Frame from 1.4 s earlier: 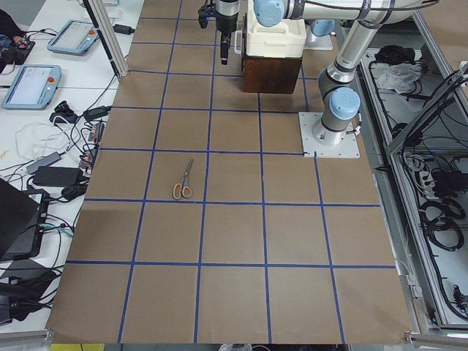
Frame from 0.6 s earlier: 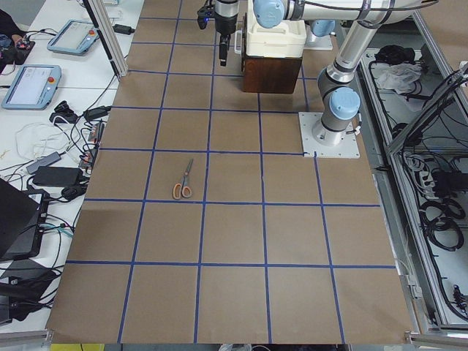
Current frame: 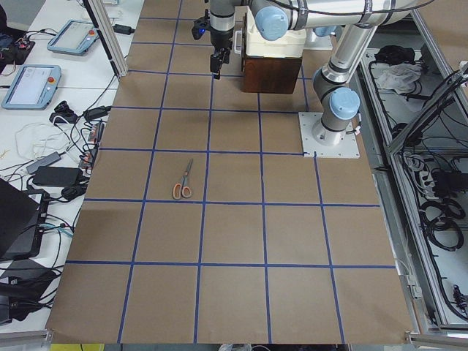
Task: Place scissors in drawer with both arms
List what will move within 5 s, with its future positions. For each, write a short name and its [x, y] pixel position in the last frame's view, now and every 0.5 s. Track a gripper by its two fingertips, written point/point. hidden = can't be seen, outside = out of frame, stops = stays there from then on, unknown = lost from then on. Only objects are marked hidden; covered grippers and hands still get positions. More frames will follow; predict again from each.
orange-handled scissors: [184, 182] [184, 182] [184, 182] [184, 182] [184, 182] [184, 182] [184, 182] [184, 182] [184, 182] [182, 180] [183, 164]
robot's left gripper: [218, 78]/[225, 64] [212, 107]/[227, 94] [201, 137]/[221, 126] [189, 156]/[211, 148] [180, 166]/[202, 165] [176, 171]/[197, 174] [174, 175]/[194, 178] [175, 176]/[194, 180] [176, 178]/[194, 181] [180, 179]/[188, 181] [178, 175]/[185, 176]
robot's right gripper: [216, 11]/[207, 3] [219, 20]/[206, 15] [225, 24]/[211, 20] [229, 27]/[215, 26] [229, 31]/[213, 33] [233, 37]/[217, 43] [236, 41]/[220, 47] [238, 42]/[223, 49] [239, 44]/[224, 50] [237, 44]/[222, 50] [234, 45]/[219, 51]

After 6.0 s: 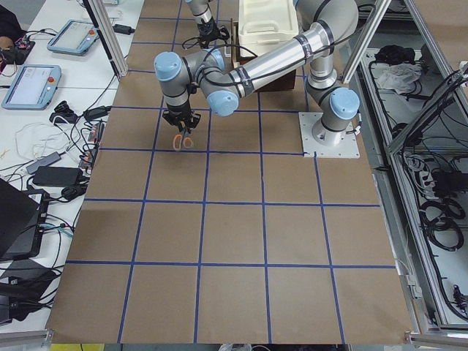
orange-handled scissors: [184, 134] [184, 132] [185, 130] [186, 128] [186, 128] [186, 129] [186, 129] [186, 129] [187, 121] [189, 108] [194, 92]
wooden drawer with white handle: [249, 48] [245, 48] [240, 48] [236, 48] [233, 49] [230, 49] [227, 49] stops
robot's left gripper: [182, 132]/[190, 132] [184, 126]/[191, 127] [184, 126]/[191, 127] [184, 126]/[192, 127] [184, 126]/[192, 127] [185, 127]/[192, 128] [185, 127]/[192, 128] [185, 127]/[192, 128] [185, 127]/[192, 128] [186, 117]/[193, 117] [190, 91]/[197, 91]
robot's right gripper: [227, 48]/[211, 54] [224, 48]/[208, 54] [219, 48]/[203, 52] [215, 48]/[199, 52] [210, 49]/[194, 52] [207, 50]/[190, 53] [205, 50]/[189, 53] [204, 49]/[187, 52] [204, 47]/[187, 48] [203, 27]/[186, 24] outside

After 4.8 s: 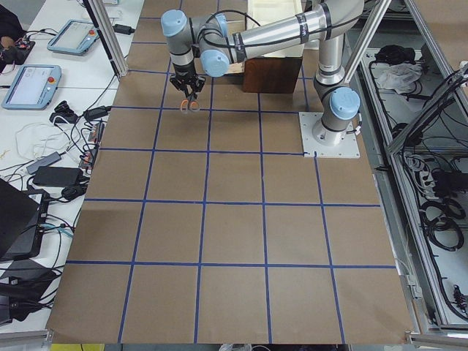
orange-handled scissors: [191, 98] [203, 80] [215, 62] [224, 47] [226, 47] [227, 47] [227, 50] [226, 54] stops
robot's left gripper: [188, 100]/[195, 100] [197, 72]/[203, 72] [212, 55]/[219, 56] [223, 48]/[229, 48] [227, 46]/[232, 46] [226, 46]/[232, 47] [225, 47]/[233, 48] [217, 39]/[233, 40] [208, 36]/[223, 32] [208, 48]/[219, 36] [208, 63]/[213, 49]
robot's right gripper: [213, 2]/outside outside outside outside outside stops

